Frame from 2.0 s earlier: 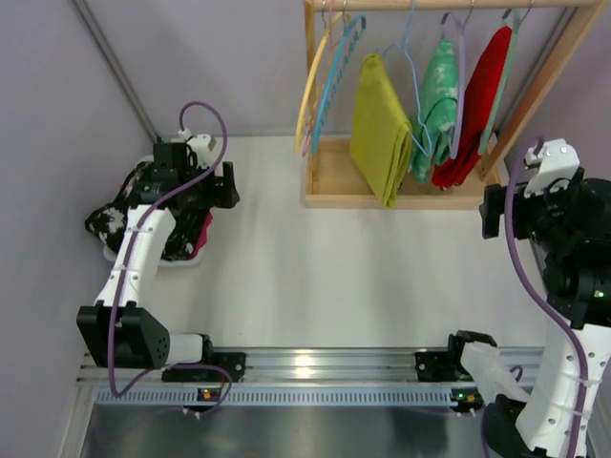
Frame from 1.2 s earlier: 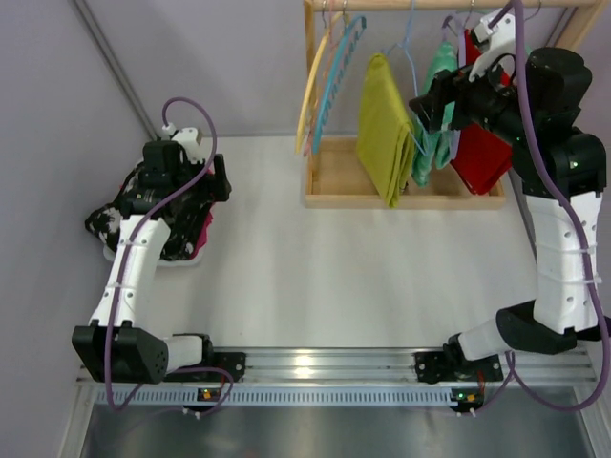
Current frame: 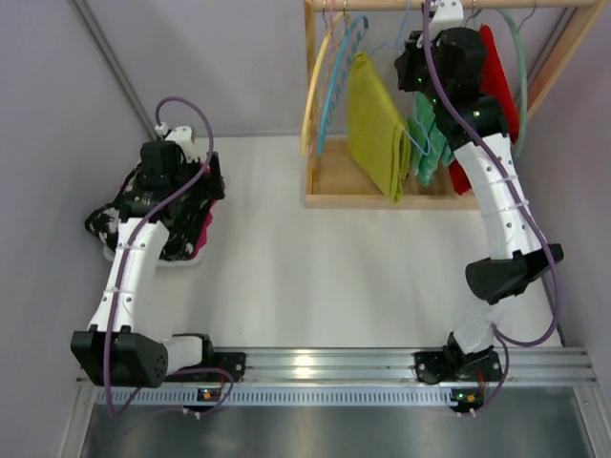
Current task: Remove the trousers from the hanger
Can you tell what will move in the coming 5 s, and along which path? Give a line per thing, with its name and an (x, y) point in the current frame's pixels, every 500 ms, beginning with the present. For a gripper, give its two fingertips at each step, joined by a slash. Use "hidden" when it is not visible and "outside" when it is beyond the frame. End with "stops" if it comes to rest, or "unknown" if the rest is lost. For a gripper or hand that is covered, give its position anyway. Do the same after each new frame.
yellow-green trousers: (377, 129) (364, 131) (383, 126) (395, 157) (400, 188) (412, 186) (412, 185) (405, 184) (407, 183) (408, 175) (410, 175)
light blue wire hanger: (400, 82) (395, 80) (414, 84) (429, 116) (441, 148) (449, 148) (452, 143) (451, 141) (451, 140) (448, 135) (445, 134)
green tie-dye trousers: (432, 114) (429, 113) (438, 113) (439, 110) stops
robot's left gripper: (187, 187)/(222, 186) (184, 176)/(220, 174) (190, 162)/(226, 168) (230, 159)/(260, 184) (321, 190)/(340, 225) (400, 231)/(425, 266) (397, 205)/(427, 228) (374, 209)/(404, 231) (367, 214)/(395, 239) (364, 187)/(394, 211) (379, 186)/(407, 213)
robot's right gripper: (397, 60)/(397, 60) (394, 54)/(394, 54) (410, 57)/(410, 57) (422, 94)/(422, 94) (437, 123)/(437, 123) (447, 123)/(447, 123) (454, 116)/(454, 116) (453, 116)/(453, 116) (451, 116)/(451, 116) (447, 111)/(447, 111) (443, 109)/(443, 109)

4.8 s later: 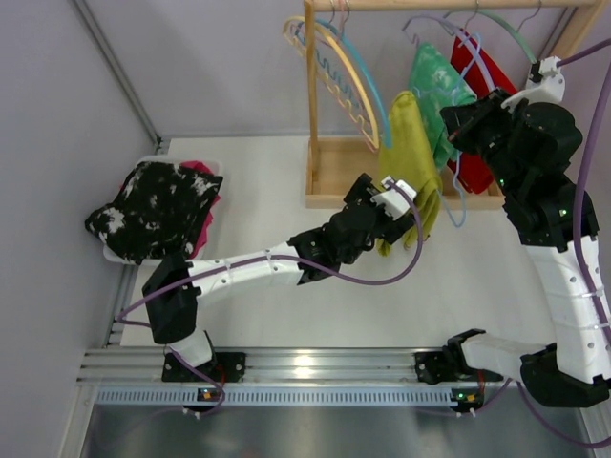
yellow-green trousers: (409, 174) (412, 176) (402, 178) (400, 177) (399, 175) (397, 181) (399, 195) (400, 181) (363, 206) (299, 203) (227, 205)
light blue wire hanger: (446, 134) (445, 134) (442, 134) (441, 134) (441, 135) (436, 156) (428, 195) (424, 222) (421, 228) (422, 225) (422, 217)
robot's left gripper: (372, 185)/(401, 211) (384, 186)/(413, 213) (392, 190)/(420, 212) (374, 191)/(400, 211) (379, 187)/(396, 200) (394, 187)/(395, 188) (402, 156)/(403, 157) (405, 133)/(406, 134) (365, 163)/(366, 163) (288, 169)/(289, 170) (186, 162)/(187, 162)
robot's right gripper: (445, 109)/(445, 109) (443, 109)/(443, 109) (441, 109)/(441, 109) (442, 111)/(442, 111) (439, 113)/(439, 113) (437, 135)/(437, 135) (422, 185)/(422, 185) (419, 216)/(419, 216) (421, 217)/(421, 217) (425, 212)/(425, 212) (423, 200)/(423, 200)

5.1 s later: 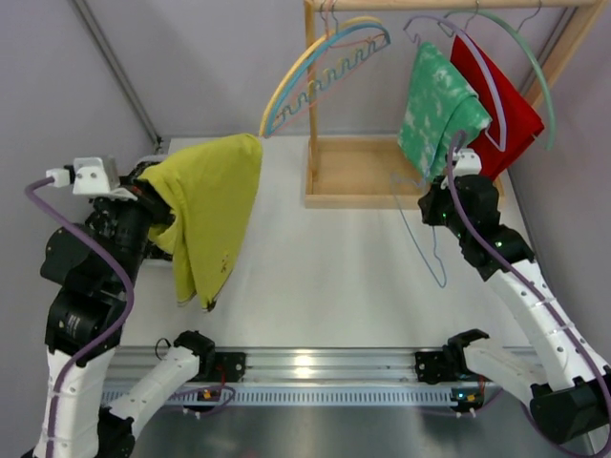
yellow-green trousers: (206, 208) (125, 226) (88, 265) (147, 224) (163, 219) stops
light blue wire hanger: (422, 215) (420, 210) (419, 203) (420, 192) (423, 177) (421, 155) (402, 103) (390, 82) (378, 78) (366, 76) (361, 76)
robot's left gripper: (164, 166)/(165, 166) (63, 205)/(64, 204) (31, 196)/(32, 195) (109, 158)/(110, 158) (154, 179)/(169, 175) (139, 175)/(179, 167) (144, 169)/(185, 165) (145, 174)/(186, 169) stops
robot's right gripper: (422, 200)/(422, 200) (419, 195)/(419, 195) (418, 188)/(418, 188) (421, 175)/(421, 175) (428, 156)/(428, 156) (423, 144)/(423, 144) (405, 84)/(405, 84) (389, 60)/(389, 60) (377, 55)/(377, 55) (350, 60)/(365, 57) (362, 63)/(385, 59)

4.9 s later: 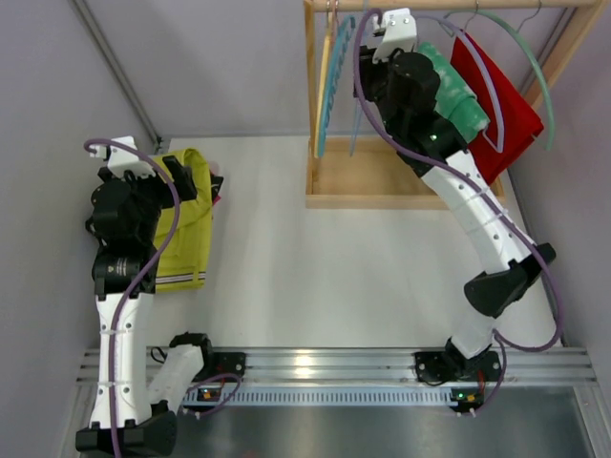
green tie-dye trousers: (438, 111) (438, 111) (437, 112) (436, 112) (436, 110) (436, 108) (435, 106) (428, 97) (437, 110) (432, 148) (432, 192)
lavender plastic hanger: (461, 73) (461, 73) (461, 73) (461, 72) (460, 72) (458, 72) (455, 72) (455, 68) (461, 80) (460, 116) (458, 163)
robot's left gripper: (147, 174)/(188, 168) (155, 171)/(196, 168) (174, 169)/(212, 173) (176, 170)/(213, 173) (177, 171)/(214, 174) (177, 171)/(214, 174) (178, 172)/(214, 173) (175, 172)/(211, 172) (173, 170)/(211, 173) (199, 179)/(233, 195) (298, 206)/(315, 241)
robot's right gripper: (358, 64)/(380, 61) (385, 81)/(416, 77) (461, 89)/(495, 89) (472, 87)/(498, 89) (462, 61)/(483, 64) (456, 56)/(460, 57) (451, 55)/(453, 56) (450, 47)/(452, 48) (458, 54)/(460, 55) (458, 95)/(459, 96) (455, 141)/(457, 142)

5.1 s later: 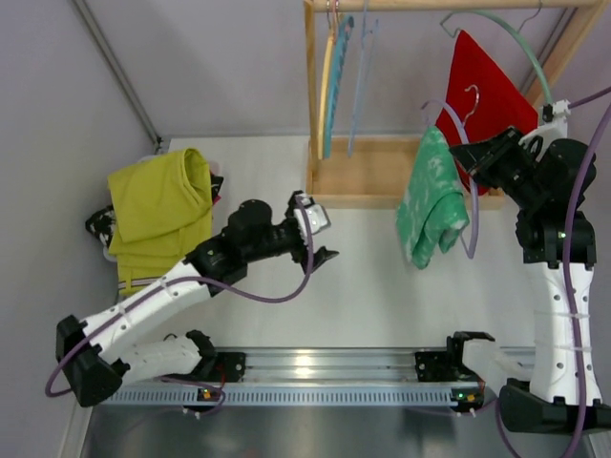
green tie-dye trousers: (432, 198) (437, 210) (439, 208) (434, 203) (429, 208) (418, 216) (409, 209) (402, 191) (342, 209) (279, 204) (191, 203)
lavender plastic hanger: (457, 170) (459, 177) (459, 181) (457, 180) (454, 186) (444, 201) (441, 212) (443, 219) (446, 219) stops
robot's left gripper: (321, 214)/(336, 251) (409, 218)/(428, 258) (421, 205)/(446, 240) (429, 208)/(432, 212) (425, 205)/(427, 208) (422, 183)/(424, 186) (421, 165)/(423, 168) (399, 145)/(403, 148) (330, 171)/(333, 174) (250, 162)/(253, 164) (145, 165)/(149, 165)
robot's right gripper: (454, 147)/(455, 148) (454, 153)/(455, 154) (452, 156)/(453, 157) (452, 156)/(453, 157) (447, 163)/(447, 164) (439, 175)/(440, 176) (430, 195)/(431, 196) (431, 201)/(432, 202) (435, 199)/(436, 200) stops

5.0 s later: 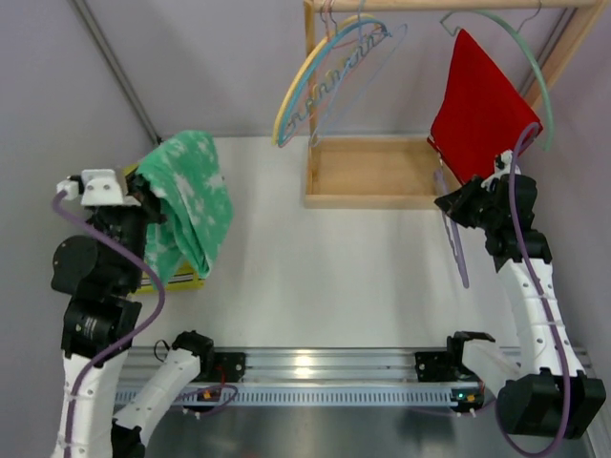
light blue wire hanger: (358, 71) (362, 71) (365, 71) (373, 72) (376, 74) (370, 74) (365, 74) (363, 74) (360, 74) (363, 74) (371, 74)
green tie-dye trousers: (184, 203) (99, 270) (102, 296) (149, 247) (160, 233) (165, 231) stops
lavender plastic hanger: (451, 221) (450, 216) (450, 213) (451, 208) (455, 194) (458, 185) (451, 156) (425, 86) (414, 75) (389, 76) (393, 76)
robot's left gripper: (145, 165)/(149, 165) (36, 238)/(40, 235) (34, 267)/(38, 264) (99, 197)/(102, 196) (136, 179)/(138, 177) (117, 170)/(152, 156) (127, 150)/(170, 144) (129, 152)/(173, 148) (129, 156)/(173, 150) stops
robot's right gripper: (439, 200)/(440, 201) (437, 195)/(438, 196) (436, 191)/(437, 192) (438, 186)/(439, 187) (442, 171)/(444, 172) (446, 164)/(447, 164) (437, 136)/(439, 137) (412, 70)/(413, 71) (401, 46)/(402, 47) (385, 48)/(394, 55) (398, 51)/(425, 62)

